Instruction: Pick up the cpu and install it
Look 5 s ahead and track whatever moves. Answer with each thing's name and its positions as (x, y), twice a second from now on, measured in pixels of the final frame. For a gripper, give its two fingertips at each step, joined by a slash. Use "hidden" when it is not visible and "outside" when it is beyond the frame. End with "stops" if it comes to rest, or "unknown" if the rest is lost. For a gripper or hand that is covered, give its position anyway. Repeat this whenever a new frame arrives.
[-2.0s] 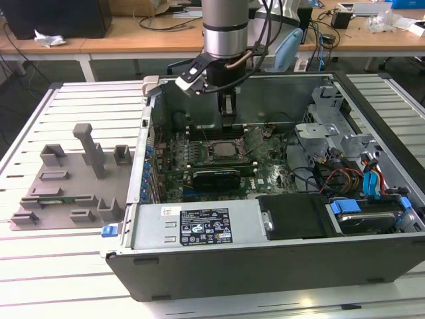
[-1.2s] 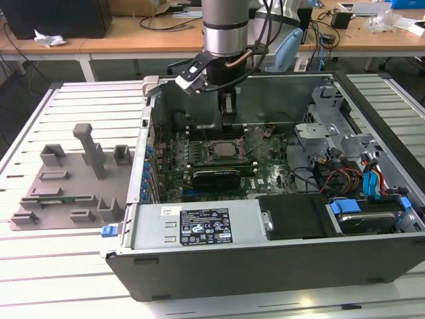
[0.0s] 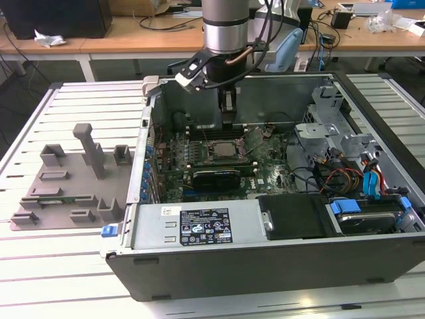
gripper: (228, 131)/(228, 130) (228, 128)/(228, 128) (230, 127)/(230, 127) (238, 127)/(238, 127) (246, 127)/(246, 127) (254, 127)/(254, 126) (264, 126)/(264, 126) (268, 130)/(268, 130) (270, 134)/(270, 134) stops

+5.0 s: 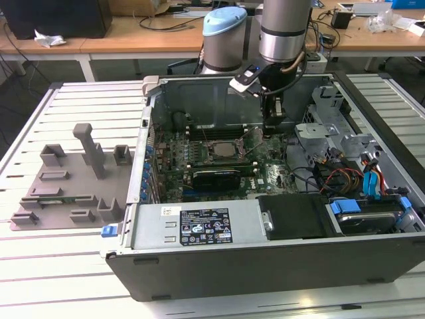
metal CPU socket retention frame: (250, 141) (245, 140) (240, 139) (236, 141) (227, 149) stops
gripper: (268, 135)/(267, 135) (262, 135)/(262, 135) (254, 136)/(254, 135) (245, 136)/(245, 136) (237, 136)/(237, 136) (236, 136)/(236, 136) (231, 138)/(231, 138) (230, 142)/(230, 141) (227, 144)/(227, 144) stops

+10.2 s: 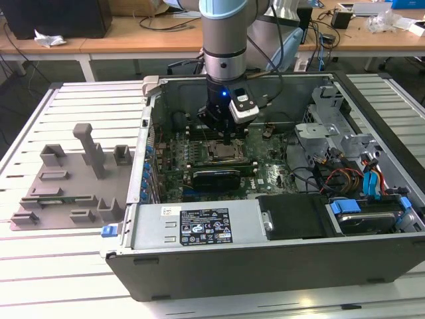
gripper: (228, 143)/(228, 143) (228, 144)/(228, 144) (228, 144)/(228, 144) (225, 144)/(224, 144) (220, 144)/(219, 144) (218, 145)/(218, 145) (216, 147)/(215, 147) (215, 149)/(214, 149) (214, 149)/(214, 149) (217, 149)/(217, 149) (219, 148)/(218, 148)

